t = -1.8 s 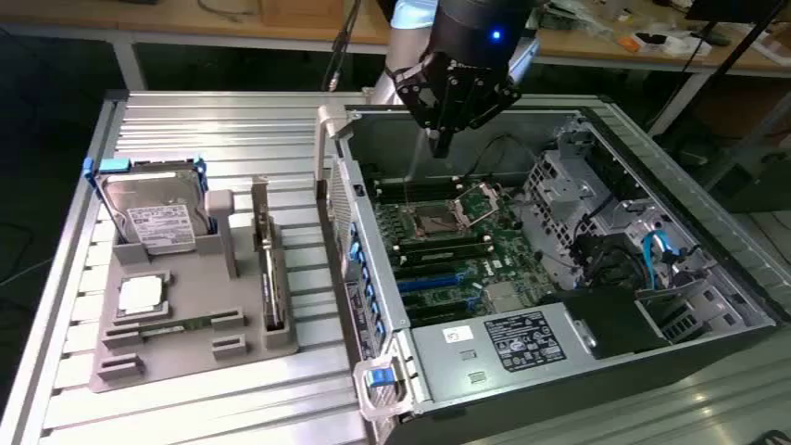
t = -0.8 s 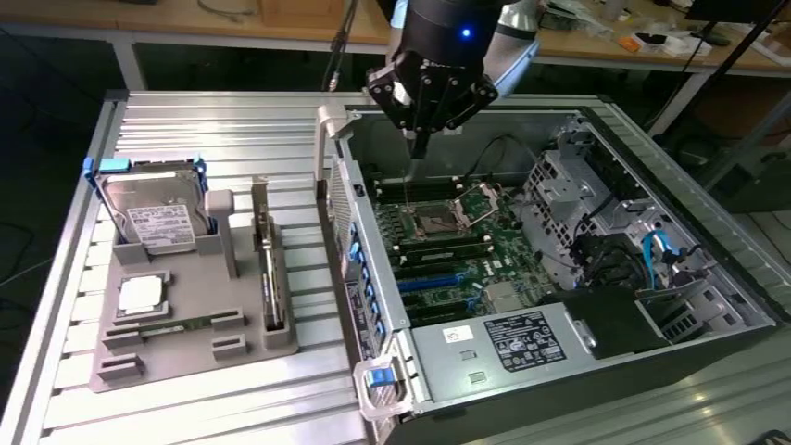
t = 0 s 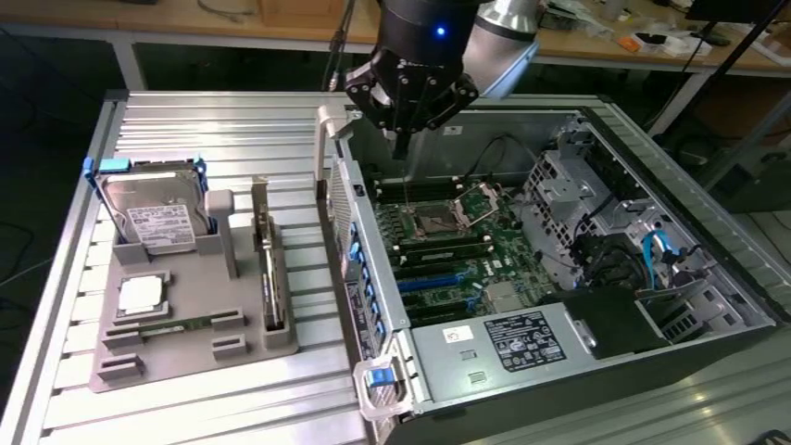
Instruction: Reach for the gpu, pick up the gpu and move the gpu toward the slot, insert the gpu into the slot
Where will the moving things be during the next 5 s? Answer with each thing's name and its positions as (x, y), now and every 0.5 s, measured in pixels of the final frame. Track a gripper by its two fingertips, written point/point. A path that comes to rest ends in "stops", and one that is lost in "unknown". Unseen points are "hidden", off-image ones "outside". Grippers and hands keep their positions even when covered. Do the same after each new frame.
gripper: (397, 153)/(397, 153) (386, 153)/(386, 153) (367, 154)/(367, 154) (353, 155)/(352, 155) (340, 155)/(340, 155) (327, 156)/(327, 156) (312, 157)/(312, 157) (297, 157)/(296, 157) (282, 158)/(281, 158) (268, 159)/(267, 159) (253, 159)/(252, 159)

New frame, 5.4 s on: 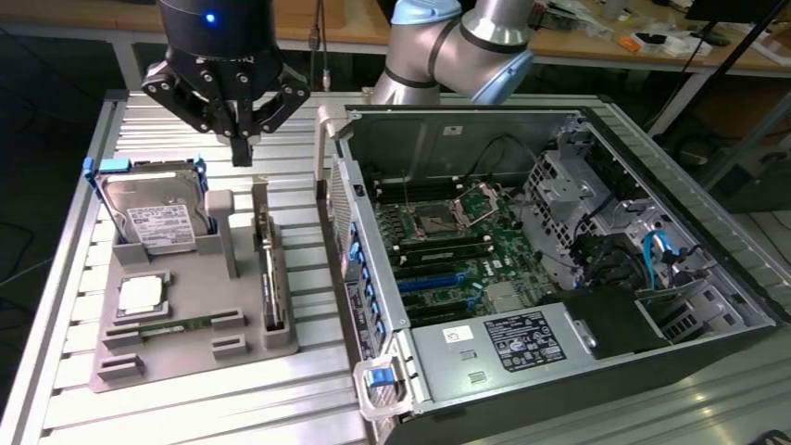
gripper: (243, 160)/(243, 160) (240, 160)/(239, 160) (239, 160)/(239, 160) (240, 160)/(239, 160) (253, 160)/(225, 160) (259, 160)/(217, 160) (257, 163)/(214, 165) (262, 169)/(220, 170) (264, 173)/(222, 174) (264, 175)/(223, 177) (265, 179)/(224, 182)

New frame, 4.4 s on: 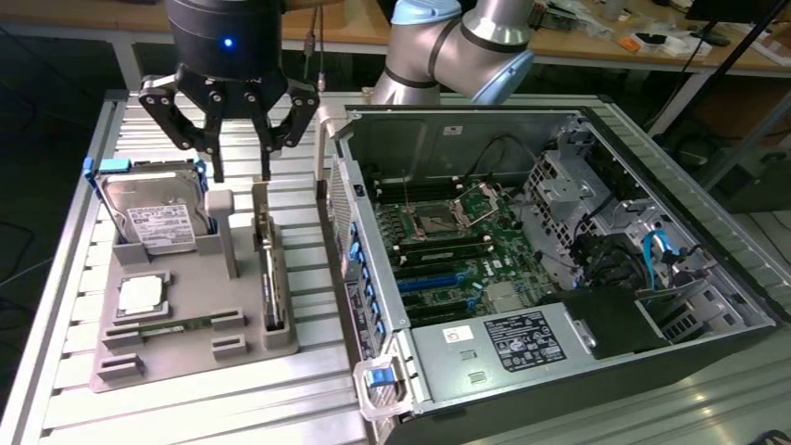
gripper: (264, 174)/(223, 176) (265, 178)/(224, 180) (266, 182)/(225, 185) (267, 184)/(227, 188) (268, 186)/(228, 192) (269, 190)/(230, 195) (270, 193)/(231, 197) (271, 198)/(232, 201) (271, 202)/(233, 206) (272, 208)/(234, 211) (273, 215)/(235, 219)

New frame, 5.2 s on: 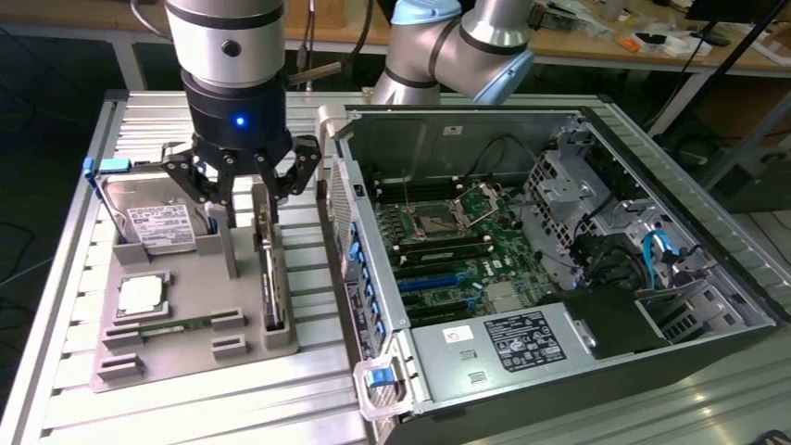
gripper: (273, 217)/(236, 222) (274, 223)/(237, 228) (275, 229)/(238, 234) (276, 235)/(239, 239) (277, 240)/(240, 245) (278, 247)/(242, 252) (281, 252)/(245, 257) (283, 256)/(248, 262) (285, 260)/(250, 266) (286, 264)/(251, 269) (286, 267)/(253, 273)

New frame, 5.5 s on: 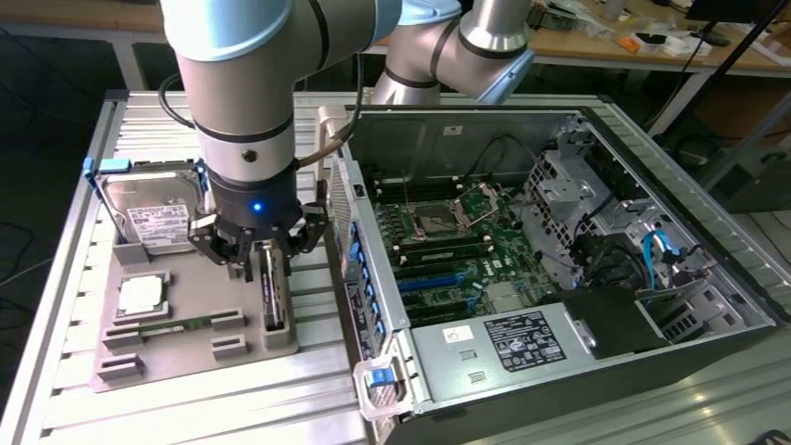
graphics card: (269, 267) (269, 267) (269, 267) (269, 267) (269, 267) (269, 266) (269, 261) (268, 255) (267, 248) (266, 241) (265, 233)
gripper: (287, 269)/(253, 275) (287, 269)/(253, 275) (282, 270)/(258, 274) (277, 271)/(263, 274) (277, 271)/(263, 274) (277, 271)/(263, 273) (277, 264)/(262, 266) (276, 256)/(261, 259) (276, 247)/(260, 250) (275, 238)/(258, 240) (274, 229)/(257, 231)

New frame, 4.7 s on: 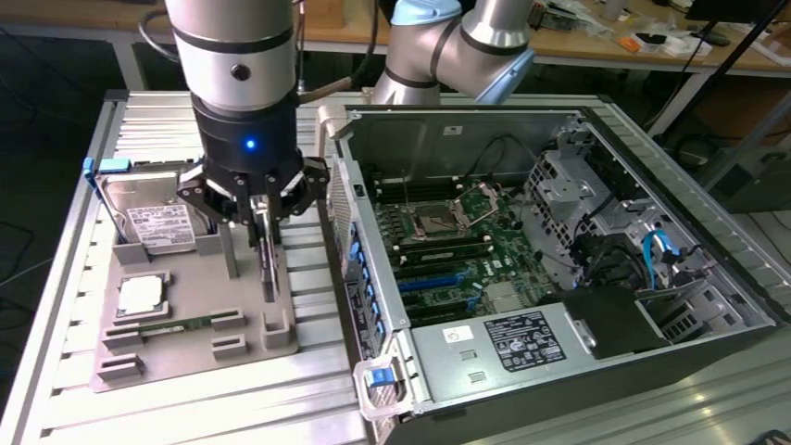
graphics card: (266, 239) (265, 230) (264, 221) (263, 212) (262, 203) (261, 196) (260, 187) (259, 180) (258, 174) (260, 173) (270, 172)
gripper: (274, 234)/(258, 236) (274, 225)/(256, 227) (273, 216)/(255, 219) (272, 207)/(254, 209) (271, 197)/(253, 199) (271, 186)/(251, 188) (270, 176)/(250, 178) (269, 166)/(249, 168) (269, 162)/(248, 164) (271, 162)/(250, 164) (283, 161)/(263, 163)

